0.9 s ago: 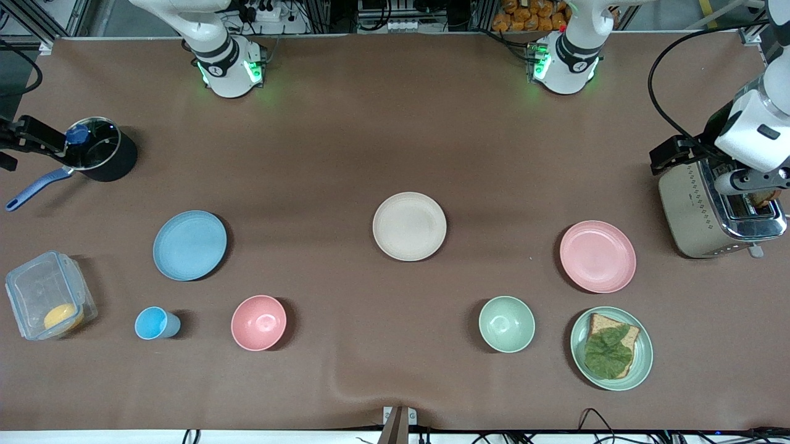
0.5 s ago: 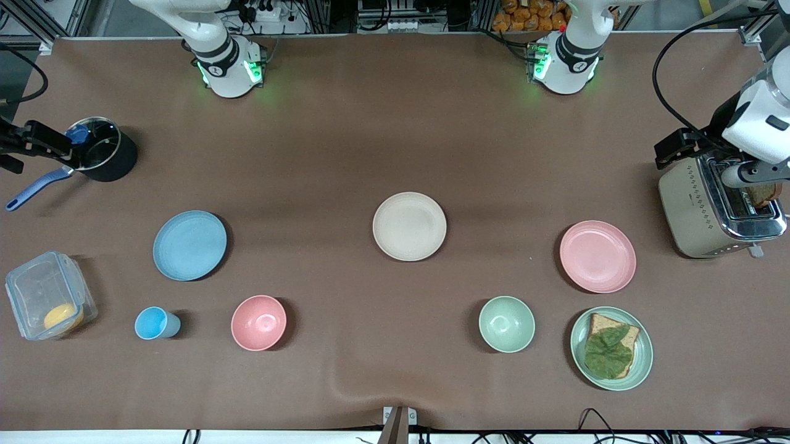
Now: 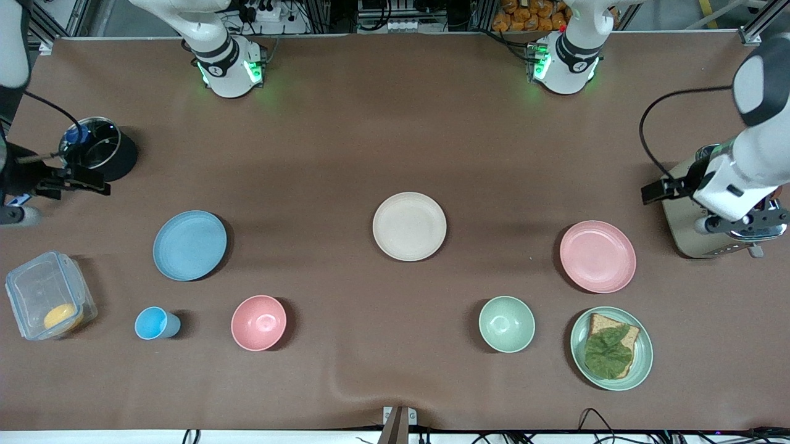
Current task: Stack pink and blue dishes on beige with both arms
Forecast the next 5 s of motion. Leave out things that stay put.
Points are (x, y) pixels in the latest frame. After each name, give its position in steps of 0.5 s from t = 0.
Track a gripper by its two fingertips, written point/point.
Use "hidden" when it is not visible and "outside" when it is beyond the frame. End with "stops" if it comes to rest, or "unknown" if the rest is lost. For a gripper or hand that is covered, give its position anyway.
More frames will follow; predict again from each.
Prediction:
blue plate: (190, 245) (190, 245) (190, 245) (190, 245) (192, 245) (194, 246) (200, 247) (199, 246) (199, 243) (210, 244) (237, 247)
pink plate: (597, 257) (597, 257) (597, 257) (597, 257) (597, 257) (594, 255) (562, 240) (497, 219) (432, 213) (412, 221) (410, 225)
robot's left gripper: (646, 199)/(690, 194) (624, 227)/(659, 221) (614, 243)/(644, 235) (616, 245)/(638, 239) (619, 245)/(631, 241) (626, 244)/(627, 244) (606, 237)/(608, 237) (532, 217)/(534, 217) (469, 213)/(470, 213) (447, 218)/(448, 218) (444, 221)/(448, 221)
robot's right gripper: (61, 194)/(106, 190) (88, 215)/(124, 217) (134, 228)/(163, 229) (152, 235)/(179, 237) (161, 239)/(175, 241) (165, 241)/(168, 241) (165, 242)/(166, 242) (163, 240)/(164, 240) (162, 238)/(163, 238) (175, 237)/(176, 237) (202, 237)/(203, 237)

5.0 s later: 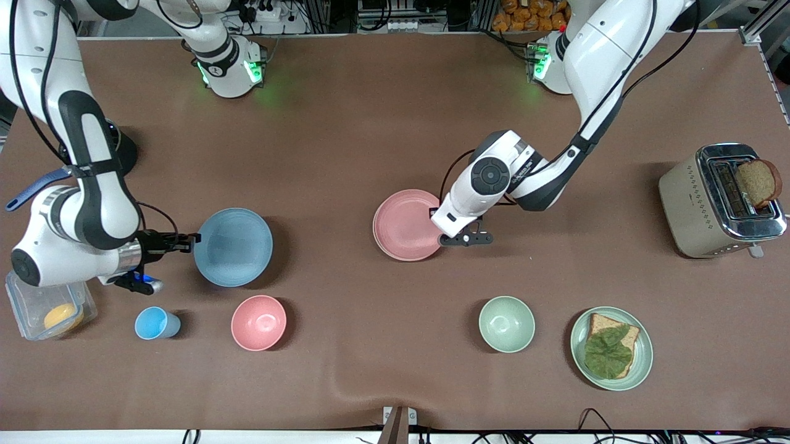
blue plate: (233, 247) (278, 246) (322, 235) (359, 229) (395, 224) (409, 224) stops
robot's left gripper: (445, 221)/(447, 221) (439, 235)/(464, 233) (533, 260)/(572, 253) (579, 233)/(626, 224) (626, 211)/(677, 204) (672, 190)/(724, 184) stops
robot's right gripper: (198, 237)/(199, 237) (244, 233)/(245, 233) (287, 220)/(288, 221) (337, 209)/(338, 209) (372, 200)/(373, 201) (380, 198)/(381, 200) (349, 197)/(369, 213) (212, 216)/(243, 224) (138, 202)/(179, 204) (93, 169)/(139, 170) (65, 161)/(114, 158)

